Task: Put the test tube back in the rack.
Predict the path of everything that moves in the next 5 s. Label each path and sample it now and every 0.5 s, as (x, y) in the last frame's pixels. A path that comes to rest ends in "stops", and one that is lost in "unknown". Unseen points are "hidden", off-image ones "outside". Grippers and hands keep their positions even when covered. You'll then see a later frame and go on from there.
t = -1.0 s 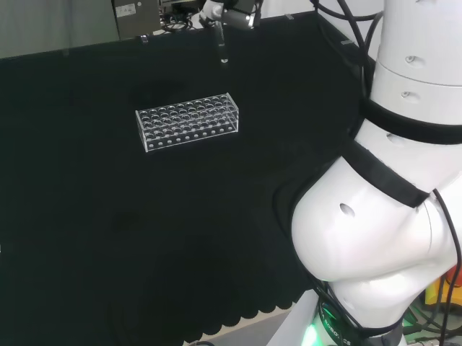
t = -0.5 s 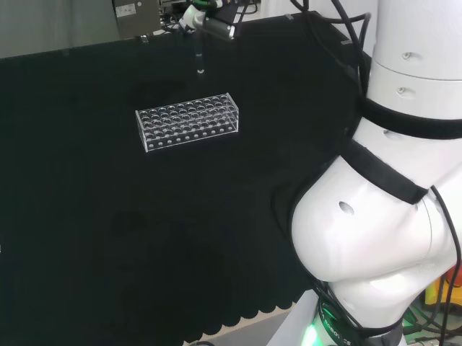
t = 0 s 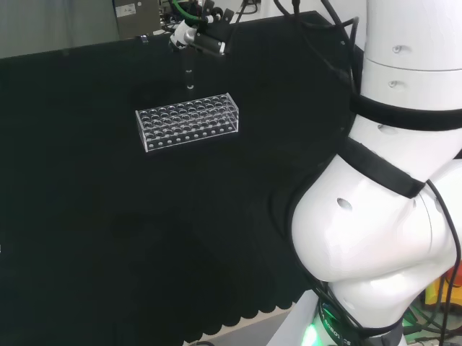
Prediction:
clear glass test tube: (188, 62) (187, 73) (188, 77) (191, 84) (191, 84) (191, 84) (191, 85) (191, 86) (191, 89) (192, 95) (192, 96)
robot's hand: (180, 44) (179, 56) (180, 60) (183, 66) (184, 70) (183, 66) (183, 67) (184, 69) (184, 73) (186, 80) (186, 81)

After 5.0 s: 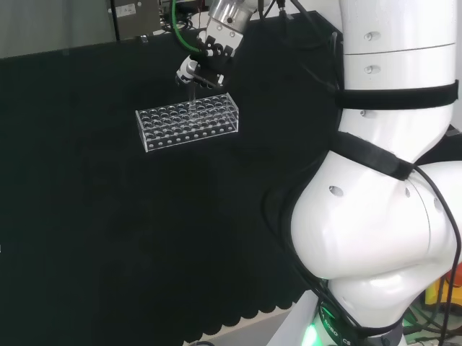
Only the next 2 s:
clear glass test tube: (192, 96) (193, 101) (193, 109) (192, 107) (192, 102)
robot's hand: (186, 81) (188, 86) (187, 94) (185, 100) (188, 89)

